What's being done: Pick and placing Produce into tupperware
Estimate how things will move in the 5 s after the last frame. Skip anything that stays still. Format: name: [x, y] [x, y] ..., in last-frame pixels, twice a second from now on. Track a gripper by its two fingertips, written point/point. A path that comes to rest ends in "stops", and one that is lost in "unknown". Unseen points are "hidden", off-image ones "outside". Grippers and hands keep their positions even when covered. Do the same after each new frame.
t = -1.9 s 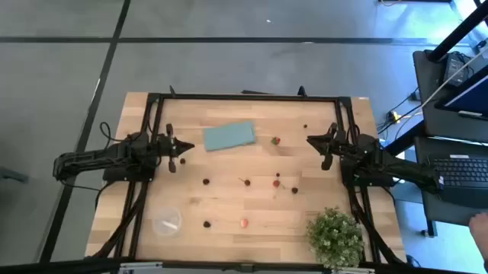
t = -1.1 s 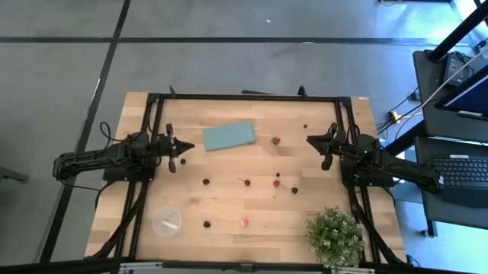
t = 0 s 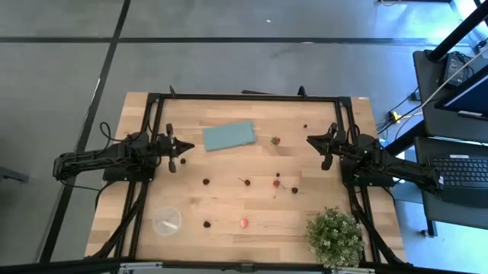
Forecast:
robot's left gripper: [195, 146]/[195, 146] [195, 146]/[195, 146] [195, 146]/[195, 146] [195, 146]/[195, 146] [194, 141]/[194, 141] [191, 130]/[193, 139] [189, 127]/[192, 137] [189, 137]/[191, 146] [183, 154]/[190, 157] [178, 159]/[187, 162] [179, 160]/[187, 163]
robot's right gripper: [307, 140]/[308, 137] [307, 140]/[308, 137] [307, 140]/[308, 137] [307, 140]/[308, 137] [308, 136]/[309, 134] [310, 132]/[310, 130] [311, 130]/[312, 128] stops

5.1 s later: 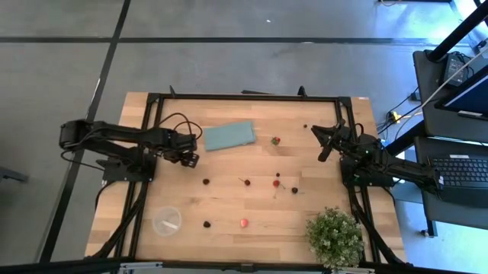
robot's left gripper: [180, 160]/[188, 163] [179, 162]/[187, 164] [181, 162]/[186, 163] [182, 162]/[186, 163] [187, 169]/[191, 171] [161, 197]/[166, 200] [164, 212]/[169, 215] [166, 213]/[173, 217] [177, 204]/[182, 207] [207, 175]/[210, 180] [210, 162]/[214, 172]

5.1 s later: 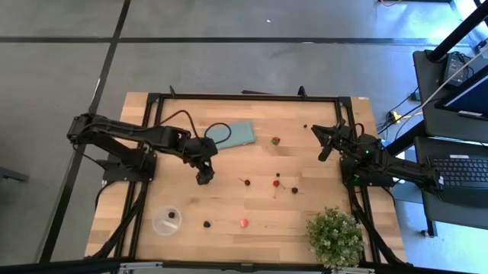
robot's left gripper: [210, 162]/[214, 173] [209, 172]/[210, 182] [207, 174]/[208, 184] [206, 176]/[208, 185] [206, 179]/[206, 183] [194, 183]/[195, 187] [177, 199]/[178, 203] [169, 214]/[171, 218] [167, 215]/[169, 219] [164, 211]/[167, 218] [183, 197]/[186, 204]

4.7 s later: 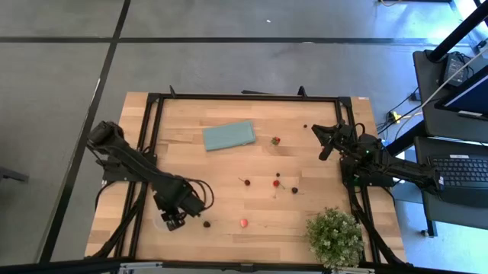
robot's left gripper: [161, 209]/[165, 216] [200, 196]/[201, 204] [204, 200]/[203, 212] [208, 212]/[207, 224] [208, 216]/[207, 228] [210, 219]/[209, 230] [208, 219]/[208, 229] [207, 221]/[207, 228] [205, 223]/[205, 228] [182, 210]/[183, 214] [170, 212]/[172, 216]

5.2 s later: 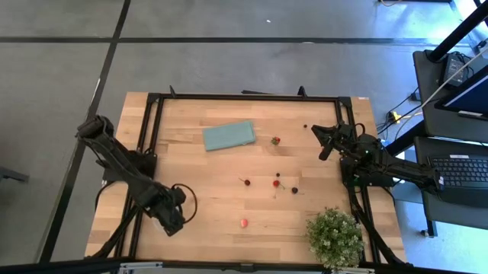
robot's left gripper: [166, 214]/[169, 218] [167, 214]/[170, 219] [163, 214]/[169, 223] [166, 202]/[175, 215] [223, 198]/[223, 215] [246, 209]/[245, 225] [244, 215]/[244, 230] [246, 216]/[246, 227] [249, 220]/[249, 231] [248, 221]/[248, 229] [233, 214]/[233, 218]

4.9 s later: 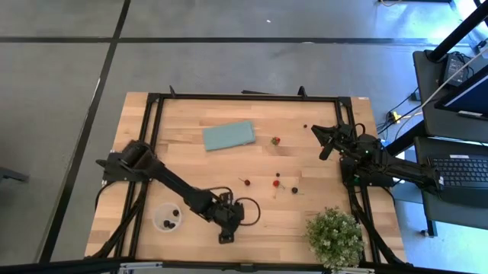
robot's left gripper: [238, 219]/[238, 222] [199, 204]/[200, 208] [171, 209]/[173, 212] [164, 208]/[168, 215] [173, 204]/[177, 213] [222, 180]/[225, 195] [232, 154]/[238, 169] [238, 166]/[241, 181] [246, 170]/[247, 185] [249, 172]/[250, 185] [251, 176]/[251, 186]

